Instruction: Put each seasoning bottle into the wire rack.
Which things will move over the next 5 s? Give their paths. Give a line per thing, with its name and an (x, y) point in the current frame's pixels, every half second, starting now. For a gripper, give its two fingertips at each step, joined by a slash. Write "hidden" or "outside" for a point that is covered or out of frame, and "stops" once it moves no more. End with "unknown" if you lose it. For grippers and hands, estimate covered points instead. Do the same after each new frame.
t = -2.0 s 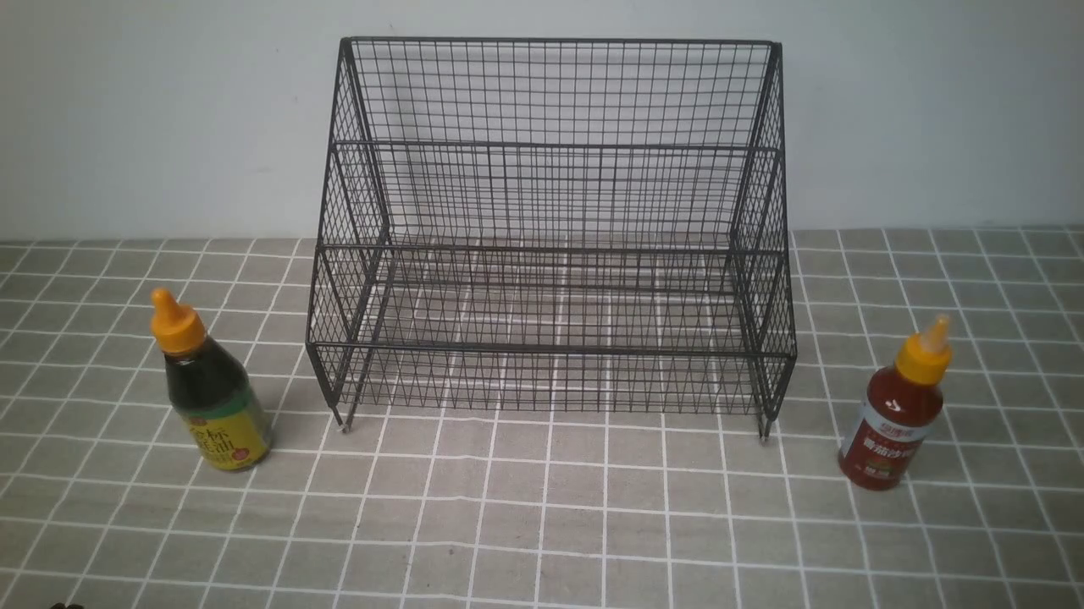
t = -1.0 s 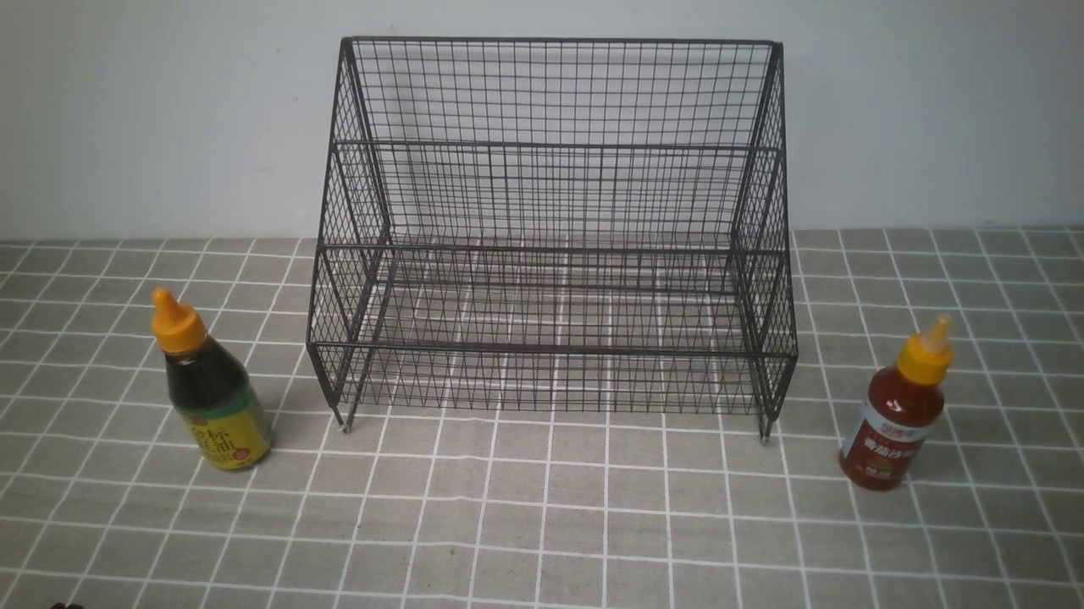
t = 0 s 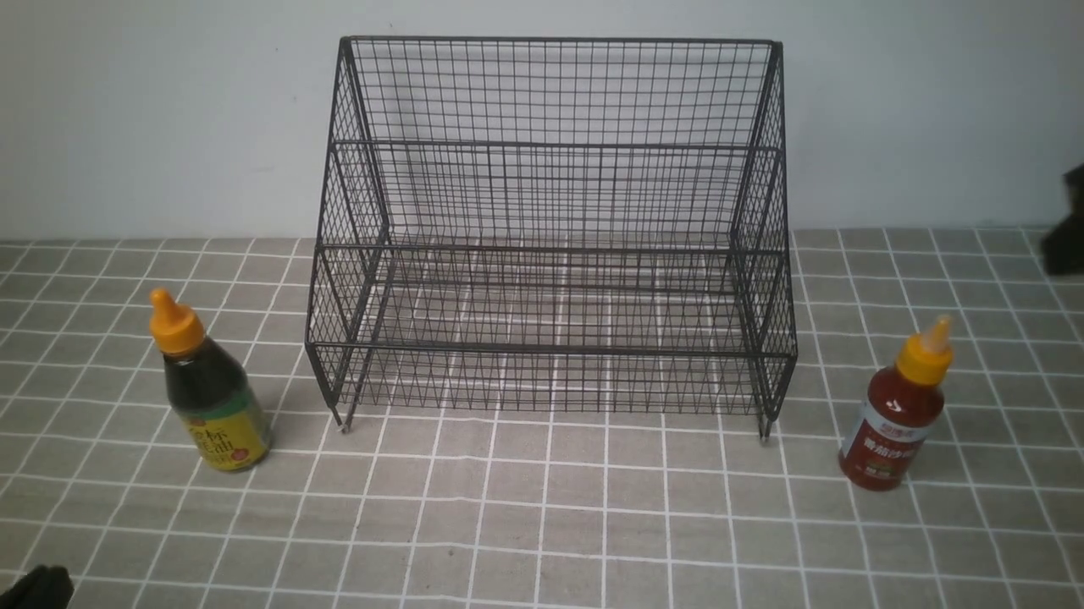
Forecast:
red sauce bottle: (894, 416) (894, 416) (904, 416) (817, 318) (741, 263) (708, 313) (701, 320) stops
dark sauce bottle with yellow label: (210, 391) (210, 391) (210, 391) (210, 391) (210, 391) (210, 391) (210, 391) (210, 391) (203, 393) (207, 257) (314, 252)
robot's left gripper: (54, 597)/(54, 597) outside (118, 515)/(118, 515) (148, 481)/(148, 481) (144, 473)/(144, 473) (107, 425)/(124, 425) (48, 274)/(144, 273) (124, 307)/(206, 313) (159, 353)/(212, 358) (156, 221)/(206, 222) (279, 163)/(330, 166)
robot's right gripper: (1045, 268)/outside (899, 353)/(972, 351) (892, 371)/(933, 370) (882, 119)/(928, 115) (728, 217)/(766, 210) (698, 261)/(740, 254) (735, 107)/(813, 106) outside outside outside outside

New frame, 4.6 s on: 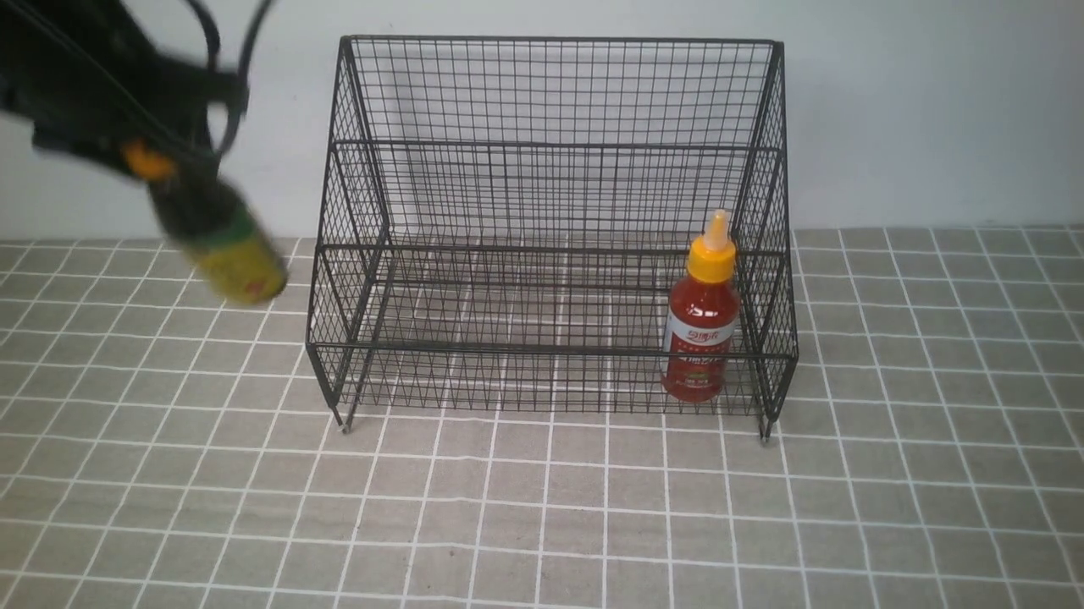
dark sauce bottle with yellow label: (208, 223) (340, 259) (362, 250) (369, 300) (369, 313) stops
robot's left gripper: (163, 165)/(215, 165) (301, 181)/(350, 184) (333, 177)/(379, 180) (344, 234)/(387, 239) (337, 257)/(388, 263) (328, 142)/(332, 143) (94, 322)/(94, 322) outside outside outside outside

